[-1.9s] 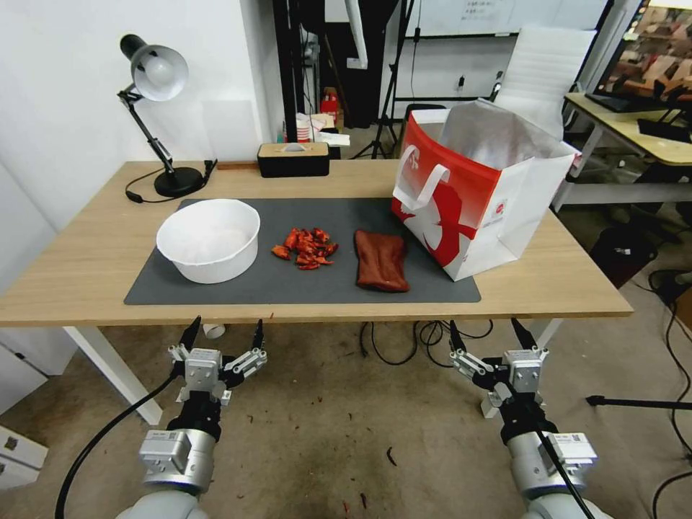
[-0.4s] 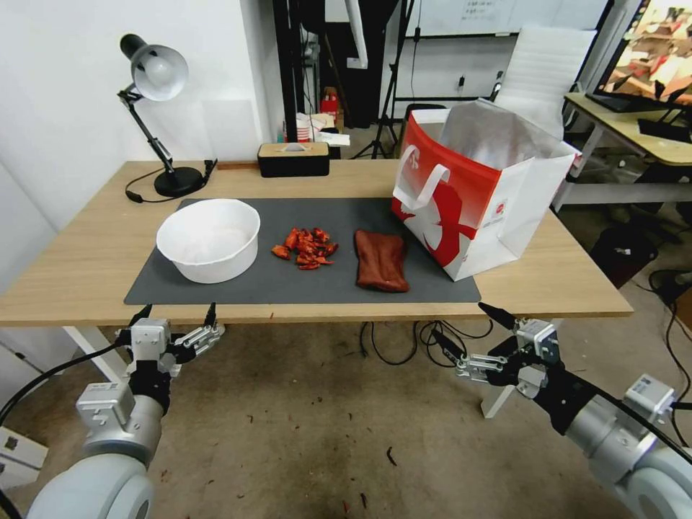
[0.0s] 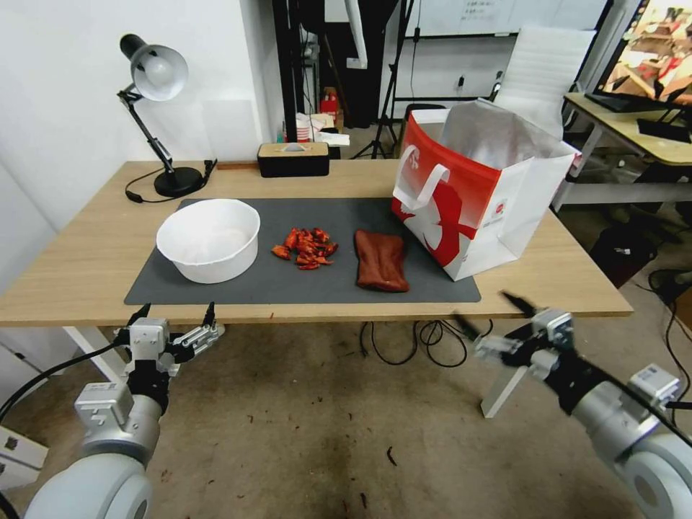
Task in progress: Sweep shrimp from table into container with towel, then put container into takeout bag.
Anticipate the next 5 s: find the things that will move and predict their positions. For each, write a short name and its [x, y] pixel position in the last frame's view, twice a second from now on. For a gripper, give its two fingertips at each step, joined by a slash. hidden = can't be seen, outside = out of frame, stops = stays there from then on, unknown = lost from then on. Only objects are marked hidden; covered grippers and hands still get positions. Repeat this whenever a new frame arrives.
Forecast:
white plastic bowl: [209, 240] [209, 240] [209, 240] [209, 240] [209, 240] [209, 240] [209, 240] [209, 239] [204, 240] [181, 245] [157, 250]
robot's left gripper: [151, 307]/[211, 306] [151, 307]/[211, 306] [133, 269]/[192, 269] [149, 203]/[197, 207] [195, 215]/[215, 257] [204, 242]/[216, 283] [210, 234]/[220, 276] [218, 244]/[222, 276] [222, 263]/[223, 272] [213, 270]/[213, 270] [181, 291]/[181, 291]
robot's right gripper: [502, 292]/[455, 313] [520, 286]/[470, 303] [513, 286]/[464, 305] [518, 290]/[468, 309] [523, 290]/[473, 309] [523, 292]/[472, 311] [522, 294]/[471, 313] [523, 296]/[472, 314] [523, 296]/[472, 315] [520, 294]/[470, 313] [515, 293]/[465, 313]

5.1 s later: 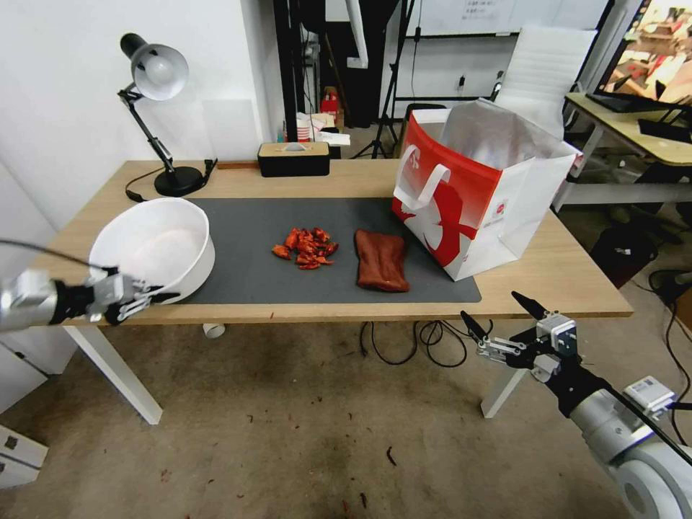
white plastic bowl: [152, 251] [163, 314] [190, 375] [217, 392] [236, 387] [250, 389] [255, 389] [254, 387] [255, 388] [256, 391] [256, 394]
robot's left gripper: [173, 299]/[173, 299] [168, 367]/[168, 367] [193, 440]/[193, 441] [224, 449]/[224, 449] [239, 442]/[239, 443] [251, 449]/[251, 449] [254, 444]/[254, 444] [252, 441]/[252, 442] [254, 444]/[254, 444] [256, 448]/[256, 448] [255, 450]/[255, 450]
robot's right gripper: [513, 294]/[464, 313] [505, 295]/[458, 315] [504, 296]/[456, 316] [500, 287]/[452, 308] [477, 265]/[433, 281] [450, 249]/[410, 262] [421, 235]/[380, 246] [410, 243]/[370, 253] [401, 250]/[362, 258] [397, 255]/[364, 261] [386, 258]/[374, 260]

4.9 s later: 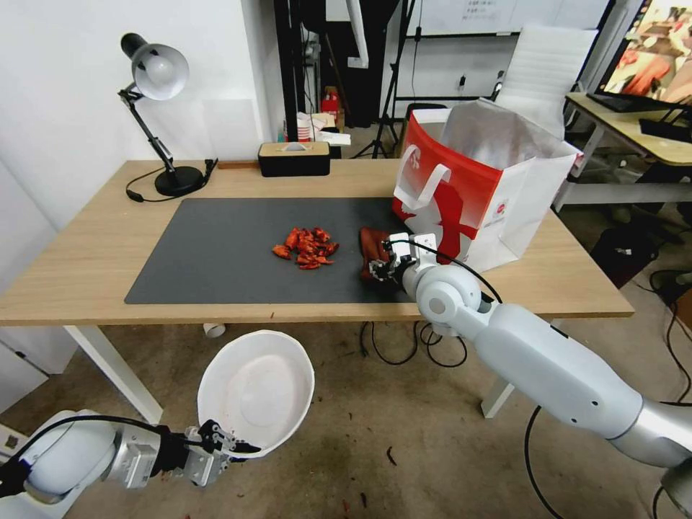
white plastic bowl: [256, 394] [257, 395] [261, 389] [265, 385] [270, 381] [273, 376] [273, 366] [273, 359] [270, 356] [266, 354] [261, 353]
pile of red shrimp: [306, 248] [306, 248] [306, 248] [306, 248] [306, 248] [303, 253] [296, 267] [287, 283] [278, 300] [271, 319] [264, 338]
brown towel: [379, 256] [378, 230] [329, 191] [323, 203] [317, 216] [311, 228] [302, 241] [293, 257] [283, 277] [284, 269] [292, 243]
robot's left gripper: [256, 450]/[255, 450] [256, 452]/[256, 452] [259, 446]/[259, 446] [259, 424]/[259, 424] [263, 429]/[263, 429] [263, 428]/[262, 428] [263, 415]/[263, 416] [263, 411]/[263, 411] [263, 408]/[262, 409] [259, 402]/[259, 403] [259, 401]/[259, 401]
robot's right gripper: [388, 259]/[372, 261] [381, 237]/[377, 238] [336, 199]/[333, 201] [340, 201]/[338, 203] [331, 219]/[329, 221] [322, 232]/[320, 235] [321, 251]/[319, 253] [305, 268]/[304, 271] [299, 283]/[297, 286] [290, 306]/[288, 309] [284, 299]/[283, 303]

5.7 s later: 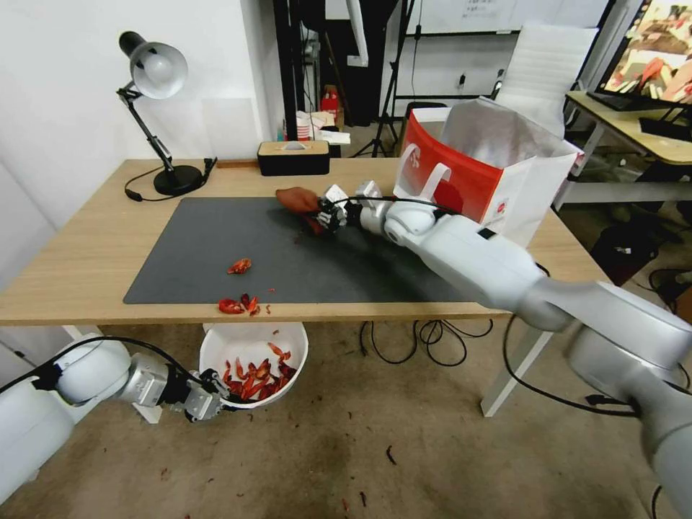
white plastic bowl: [253, 353] [244, 352] [242, 351] [237, 348] [230, 343] [229, 342] [232, 340] [235, 342] [232, 348] [234, 354] [237, 357]
pile of red shrimp: [255, 364] [247, 363] [245, 363] [241, 362] [237, 358] [237, 357] [240, 360] [241, 362] [239, 371] [242, 378] [244, 382]
brown towel: [304, 207] [275, 219] [251, 235] [240, 255] [242, 269] [245, 285] [238, 302] [232, 327] [256, 255] [327, 228] [361, 235]
robot's left gripper: [246, 404]/[246, 404] [237, 403]/[237, 403] [236, 402]/[236, 402] [231, 399]/[231, 399] [225, 393]/[225, 393] [225, 392]/[225, 392] [227, 391]/[227, 391] [229, 392]/[229, 393] [227, 396]/[227, 396] [228, 405]/[228, 405] [230, 407]/[230, 407]
robot's right gripper: [310, 210]/[308, 212] [286, 219]/[284, 221] [260, 242]/[259, 245] [252, 262]/[251, 265] [260, 277]/[260, 280] [265, 292]/[265, 295] [259, 309]/[259, 312] [251, 331]/[251, 334] [254, 246]/[253, 250] [338, 232]/[334, 234] [369, 241]/[366, 243]

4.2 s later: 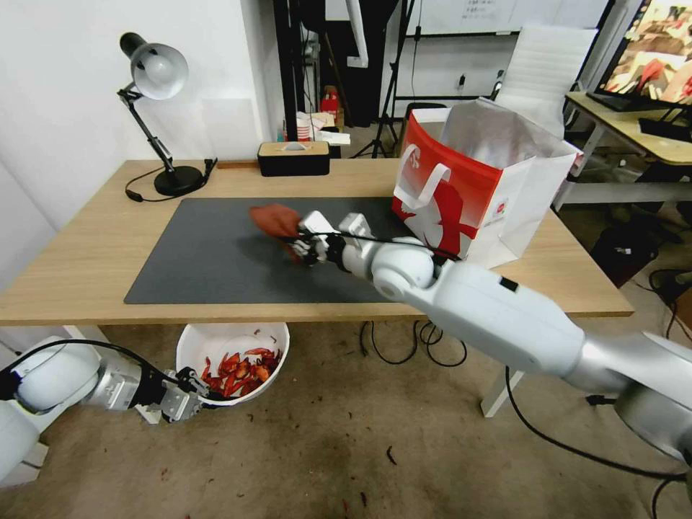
white plastic bowl: [232, 350] [236, 356] [238, 358] [240, 360] [242, 363] [247, 368] [243, 376] [223, 399] [209, 380] [221, 294] [242, 237]
pile of red shrimp: [239, 374] [243, 381] [245, 382] [247, 384] [250, 386] [254, 389] [249, 397] [231, 422] [220, 405] [233, 322] [251, 267]
brown towel: [280, 227] [358, 229] [363, 240] [367, 250] [371, 258] stops
robot's left gripper: [227, 401]/[227, 401] [229, 407]/[229, 408] [230, 403]/[230, 403] [232, 407]/[232, 407] [236, 414]/[235, 414] [242, 418]/[242, 419] [238, 424]/[238, 424] [218, 460]/[218, 461] [194, 453]/[194, 453] [216, 370]/[216, 370] [239, 275]/[239, 276]
robot's right gripper: [282, 234]/[279, 237] [357, 234]/[354, 236] [372, 241]/[362, 246] [387, 240]/[354, 252] [397, 232]/[355, 255] [489, 308]/[438, 320] [493, 333]/[444, 336] [481, 334]/[433, 339] [476, 342]/[428, 347] [476, 344]/[428, 351] [474, 350]/[425, 358]

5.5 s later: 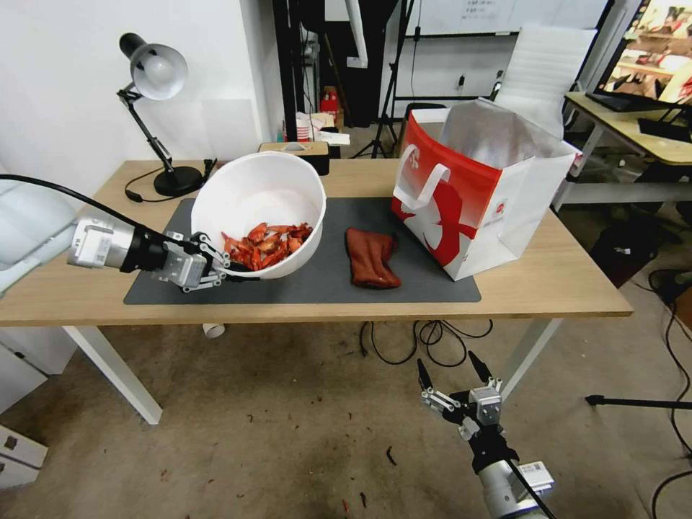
white plastic bowl: [258, 215] [271, 214] [290, 176] [327, 127] [378, 99] [428, 71] [481, 66] [490, 98] [484, 143] [474, 179] [467, 189]
pile of red shrimp: [265, 247] [276, 244] [294, 206] [330, 157] [381, 129] [431, 100] [484, 95] [490, 128] [487, 147] hidden hidden
robot's left gripper: [256, 277]/[256, 277] [264, 275]/[264, 275] [278, 244]/[278, 244] [320, 174]/[320, 174] [355, 140]/[355, 140] [410, 115]/[410, 115] [471, 121]/[471, 121] [475, 159]/[475, 159] [475, 161]/[472, 167] [504, 144]/[488, 178] [467, 103]/[454, 161]
robot's right gripper: [470, 353]/[421, 361] [467, 354]/[418, 362] [471, 353]/[422, 362] [474, 354]/[425, 361] [479, 354]/[429, 361] [478, 357]/[429, 364] [483, 357]/[434, 364] [480, 360]/[431, 366] stops

